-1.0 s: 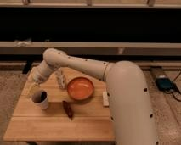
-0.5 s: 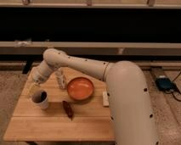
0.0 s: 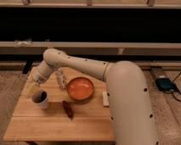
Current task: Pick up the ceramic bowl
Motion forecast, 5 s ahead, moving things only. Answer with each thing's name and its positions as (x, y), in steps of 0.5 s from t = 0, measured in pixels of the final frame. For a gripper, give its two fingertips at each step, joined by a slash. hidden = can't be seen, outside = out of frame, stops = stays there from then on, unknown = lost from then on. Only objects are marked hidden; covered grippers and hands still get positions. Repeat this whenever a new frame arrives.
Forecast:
robot's right gripper: (26, 98)/(27, 83) (26, 98)/(27, 83) (26, 98)/(27, 83) (34, 97)/(31, 81) (45, 95)/(40, 80) (64, 94)/(58, 79) (74, 93)/(67, 80) (80, 94)/(71, 83) (81, 94)/(71, 85) (82, 94)/(71, 85) (85, 96)/(73, 87)

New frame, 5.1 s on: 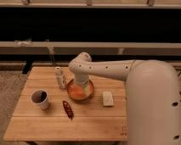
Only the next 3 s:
orange ceramic bowl: (81, 89) (81, 89) (81, 89) (79, 87) (80, 85) (83, 84) (83, 81)
robot's right gripper: (86, 96)/(74, 87) (90, 96)/(77, 87) (92, 97)/(81, 89) (89, 96)/(85, 93) (88, 93)/(87, 92) (90, 90)/(89, 89) (89, 87)/(89, 87)

